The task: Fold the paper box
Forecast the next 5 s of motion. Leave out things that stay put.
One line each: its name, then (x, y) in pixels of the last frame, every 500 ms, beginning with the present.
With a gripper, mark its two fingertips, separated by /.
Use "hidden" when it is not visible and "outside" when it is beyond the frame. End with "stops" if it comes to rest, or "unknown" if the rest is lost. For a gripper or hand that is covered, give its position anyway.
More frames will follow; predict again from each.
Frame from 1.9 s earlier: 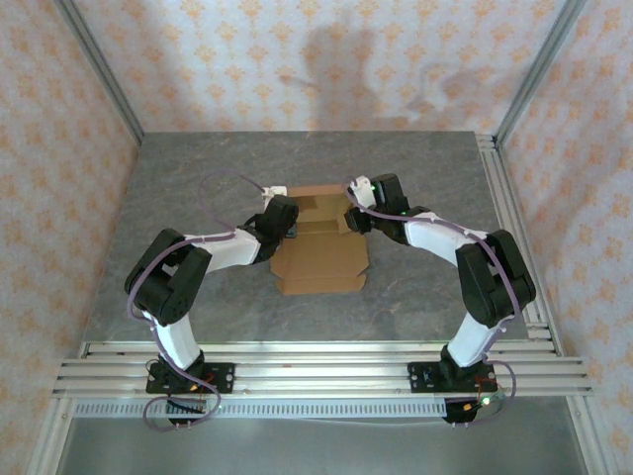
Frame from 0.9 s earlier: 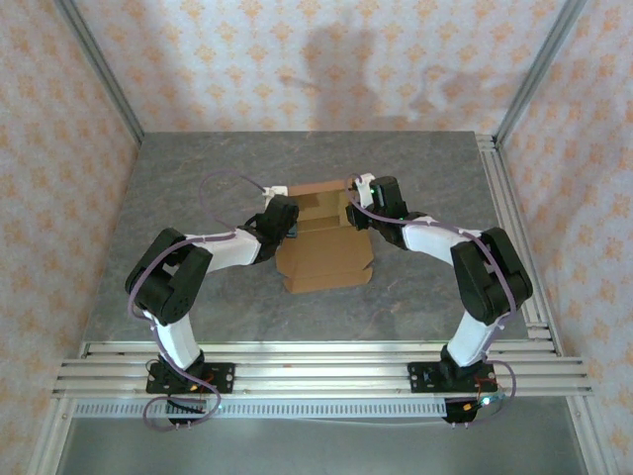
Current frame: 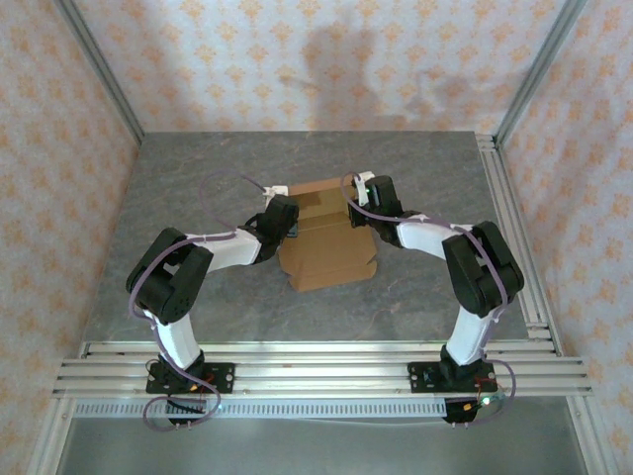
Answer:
brown cardboard box: (325, 233) (326, 232) (327, 231) (327, 231) (327, 231) (327, 230) (329, 230) (333, 234) (332, 237) (335, 234) (340, 229)
robot's right gripper: (352, 205)/(354, 205) (354, 203)/(354, 202) (349, 201)/(354, 200) (353, 200)/(353, 200) (349, 199)/(354, 198) (354, 197)/(355, 197) (352, 196)/(358, 196) (358, 201)/(374, 202) (365, 202)/(380, 203) (386, 196)/(406, 198) (399, 197)/(421, 199)

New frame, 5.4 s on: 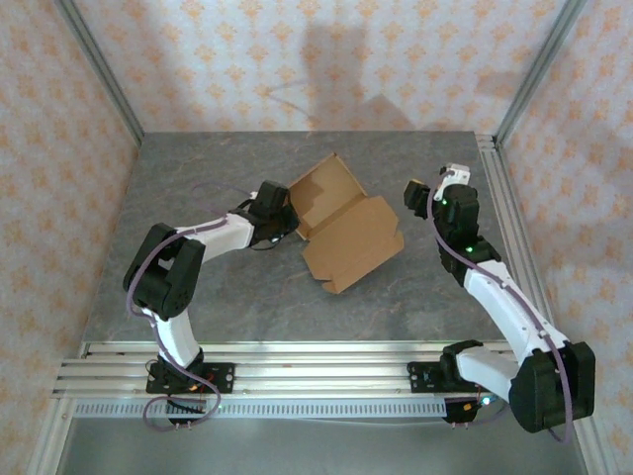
brown cardboard box: (343, 225) (335, 218) (326, 212) (321, 207) (320, 207) (325, 206) (340, 204) (348, 203) (350, 204) (351, 202) (349, 196)
robot's left gripper: (294, 222)/(294, 222) (292, 234)/(292, 233) (281, 259)/(297, 230) (254, 228)/(280, 205) (268, 223)/(292, 203) (294, 240)/(318, 220) (278, 224)/(308, 208) (275, 175)/(305, 174) (292, 197)/(316, 195) (293, 214)/(315, 210) (307, 236)/(329, 232)
robot's right gripper: (415, 182)/(438, 187) (423, 185)/(448, 191) (426, 186)/(452, 191) (408, 191)/(433, 192) (388, 200)/(408, 208) (365, 173)/(381, 182) (399, 172)/(416, 183) (428, 213)/(448, 224) (388, 245)/(410, 251) (373, 230)/(393, 235) (370, 198)/(389, 202)

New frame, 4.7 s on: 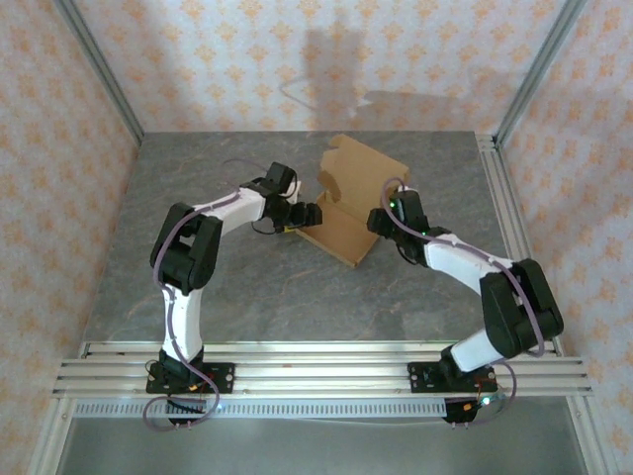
brown cardboard box: (353, 200) (346, 194) (346, 194) (346, 194) (346, 195) (344, 196) (341, 197) (338, 204) stops
robot's left gripper: (297, 226)/(319, 222) (301, 230)/(328, 225) (281, 192)/(313, 198) (274, 201)/(305, 207) (271, 201)/(301, 208) (271, 203)/(301, 209) (275, 200)/(305, 206) (274, 170)/(297, 175) (291, 175)/(300, 180) (292, 180)/(295, 181) (293, 181)/(294, 182)
robot's right gripper: (375, 217)/(395, 222) (371, 194)/(393, 197) (388, 179)/(412, 177) (391, 168)/(406, 161) (390, 174)/(397, 171) (390, 179)/(394, 177) (391, 178)/(391, 178) (383, 185)/(383, 185) stops

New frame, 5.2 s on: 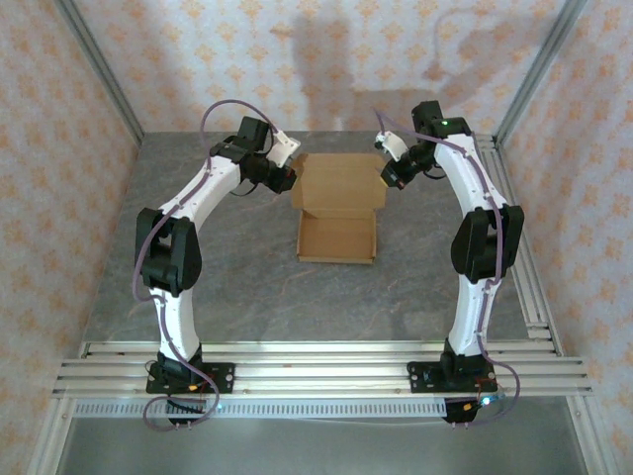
brown cardboard box: (337, 207) (328, 194) (331, 196) (333, 199) (335, 203) (337, 212) (337, 219) (336, 224) (334, 229) stops
robot's left gripper: (293, 181)/(294, 181) (288, 171)/(289, 171) (299, 173)/(299, 173) (300, 174)/(300, 174) (300, 183)/(300, 183) (301, 192)/(301, 192) (300, 201)/(301, 201) (298, 213)/(299, 213) (294, 216)/(294, 216) (294, 215)/(294, 215) (299, 217)/(299, 217)
robot's right gripper: (383, 181)/(383, 181) (370, 173)/(370, 173) (372, 176)/(372, 176) (371, 179)/(371, 179) (369, 192)/(370, 192) (372, 199)/(372, 199) (371, 208)/(372, 208) (371, 218)/(371, 218) (365, 221)/(389, 217) (379, 222)/(409, 217) (369, 181)/(400, 180)

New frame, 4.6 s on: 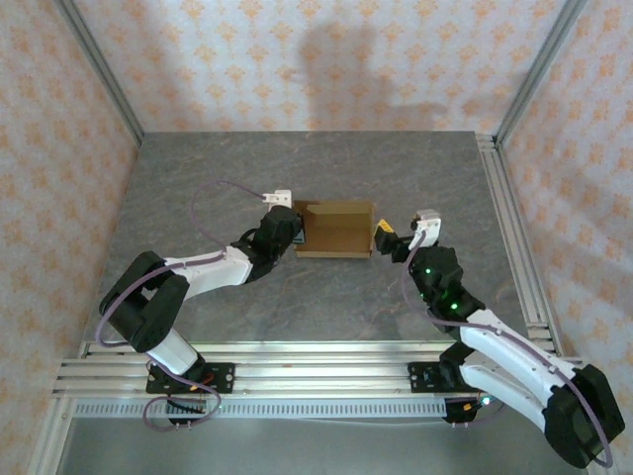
robot's left gripper: (294, 215)/(294, 215) (299, 217)/(300, 217) (283, 227)/(304, 230) (261, 229)/(296, 233) (272, 217)/(303, 213) (294, 233)/(307, 229) (301, 229)/(307, 227) (300, 226)/(302, 226) (297, 223)/(297, 223) (296, 225)/(297, 224) (289, 229)/(298, 225)
robot's right gripper: (383, 221)/(413, 217) (363, 178)/(393, 178) (359, 197)/(387, 197) (360, 213)/(387, 213) (361, 231)/(387, 230) (363, 230)/(388, 229) (368, 215)/(387, 222) (365, 212)/(382, 221) (365, 208)/(382, 217) (356, 204)/(365, 214) (357, 203)/(363, 210)

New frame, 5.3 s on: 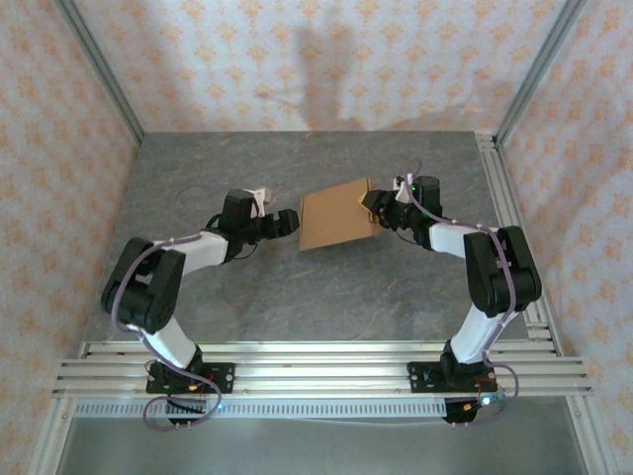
brown cardboard box: (338, 215) (349, 202) (354, 197) (365, 193) (369, 192) (367, 202) (368, 202) (331, 203) (299, 205) (289, 215) (288, 217)
robot's left gripper: (276, 224)/(298, 219) (290, 210)/(321, 231) (304, 204)/(329, 231) (308, 202)/(332, 228) (314, 207)/(335, 231) (319, 201)/(338, 222) (326, 206)/(337, 220) (322, 213)/(332, 226) (299, 216)/(313, 230) (283, 225)/(300, 236) (247, 216)/(272, 214)
robot's right gripper: (360, 201)/(365, 208) (371, 190)/(377, 197) (377, 184)/(383, 192) (399, 180)/(404, 188) (396, 179)/(399, 188) (393, 190)/(396, 200) (394, 190)/(398, 201) (397, 186)/(408, 204) (409, 189)/(430, 203) (395, 194)/(415, 205) (357, 207)/(377, 216)

